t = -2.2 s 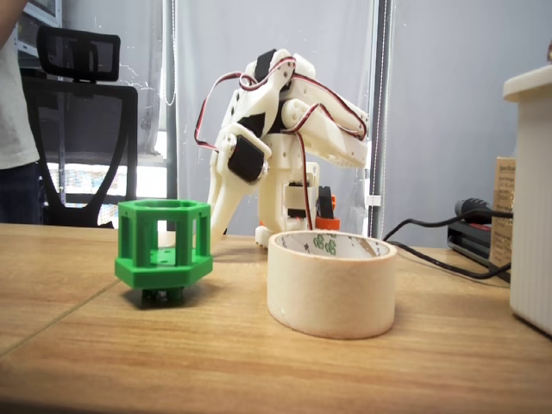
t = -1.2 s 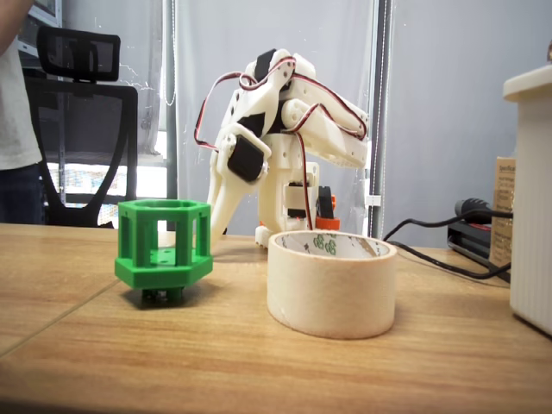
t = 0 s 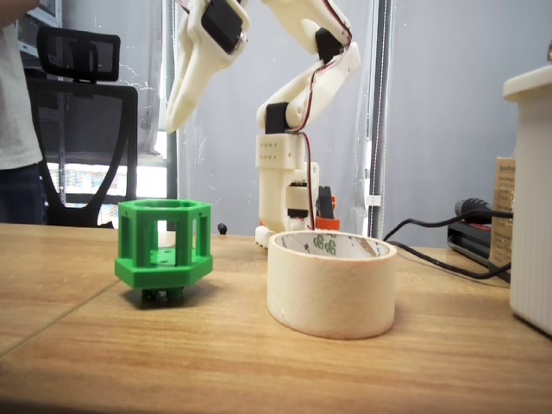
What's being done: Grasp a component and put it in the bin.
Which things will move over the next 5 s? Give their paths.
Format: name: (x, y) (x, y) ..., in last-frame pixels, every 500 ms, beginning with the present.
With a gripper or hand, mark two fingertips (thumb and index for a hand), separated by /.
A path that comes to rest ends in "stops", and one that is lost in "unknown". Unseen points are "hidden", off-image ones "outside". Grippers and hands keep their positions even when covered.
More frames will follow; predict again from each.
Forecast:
green hexagonal component: (164, 251) (164, 251) (164, 251) (164, 251) (164, 251) (167, 250) (166, 230) (150, 138) (247, 75) (362, 84) (377, 130)
white robot gripper: (166, 129)/(171, 131) (178, 154)/(195, 154) (159, 156)/(175, 156) (155, 175)/(170, 177) (162, 206)/(177, 213) (168, 232)/(181, 239) (161, 219)/(170, 222) (145, 130)/(155, 136) (217, 73)/(237, 74) (302, 105)/(331, 95) (318, 154)/(345, 144)

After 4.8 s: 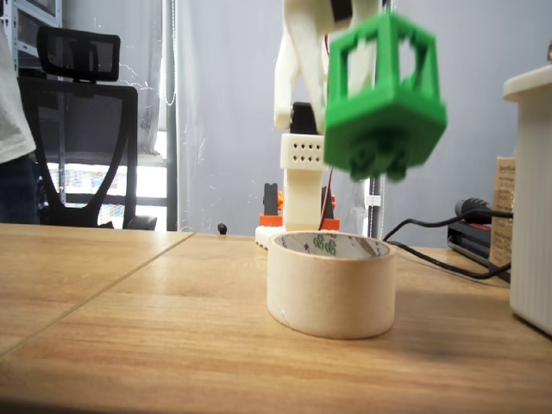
green hexagonal component: (385, 98) (366, 177) (352, 206) (317, 202) (317, 213) (317, 225) (317, 236) stops
masking tape roll: (332, 284) (332, 284) (332, 284) (328, 281) (325, 279) (323, 277) stops
white robot gripper: (322, 133)/(350, 119) (313, 186)/(336, 182) (308, 208)/(327, 206) (287, 198)/(308, 199) (287, 161)/(316, 160) (287, 124)/(325, 122) (287, 87)/(333, 83) (231, 105)/(262, 103) (176, 122)/(190, 124) (152, 159)/(157, 163) (177, 226)/(181, 229)

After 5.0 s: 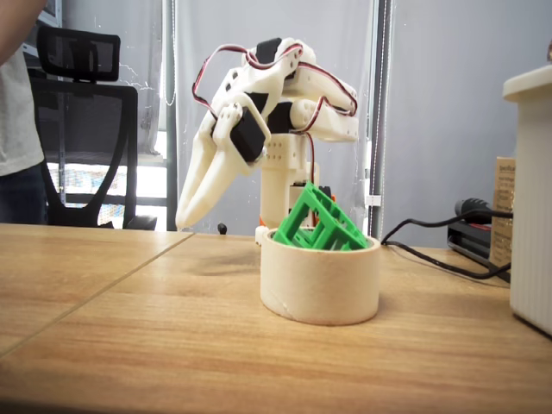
white robot gripper: (177, 226)/(181, 229) (169, 221)/(174, 224) (164, 224)/(168, 226) (166, 231)/(171, 234) (170, 234)/(174, 236) (186, 245)/(191, 248) (195, 250)/(200, 252) (204, 254)/(209, 256) stops
human hand: outside outside outside outside outside outside outside (10, 215)/(32, 227) (6, 213)/(23, 227) (1, 210)/(15, 227) (1, 210)/(15, 227)

